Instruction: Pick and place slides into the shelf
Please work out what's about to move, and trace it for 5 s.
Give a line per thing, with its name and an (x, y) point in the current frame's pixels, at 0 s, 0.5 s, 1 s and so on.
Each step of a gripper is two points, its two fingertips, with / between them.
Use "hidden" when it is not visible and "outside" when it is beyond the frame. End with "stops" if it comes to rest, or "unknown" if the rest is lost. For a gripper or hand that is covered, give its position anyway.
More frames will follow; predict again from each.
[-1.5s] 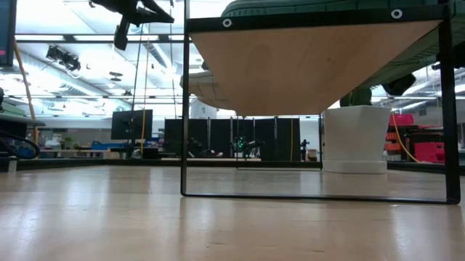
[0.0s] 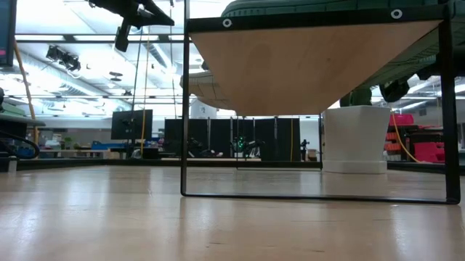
robot's left gripper: (174, 22)/(174, 22) (173, 25)/(174, 24) (174, 21)/(174, 20) (175, 19)/(176, 18) (175, 6)/(175, 6) outside outside outside (111, 1)/(111, 1) outside outside
robot's right gripper: (366, 44)/(366, 44) (366, 54)/(365, 55) (363, 62)/(362, 62) stops

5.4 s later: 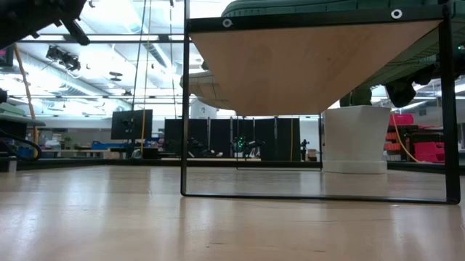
robot's left gripper: outside (115, 20)/(115, 19) (116, 52)/(116, 51) (115, 59)/(113, 57) stops

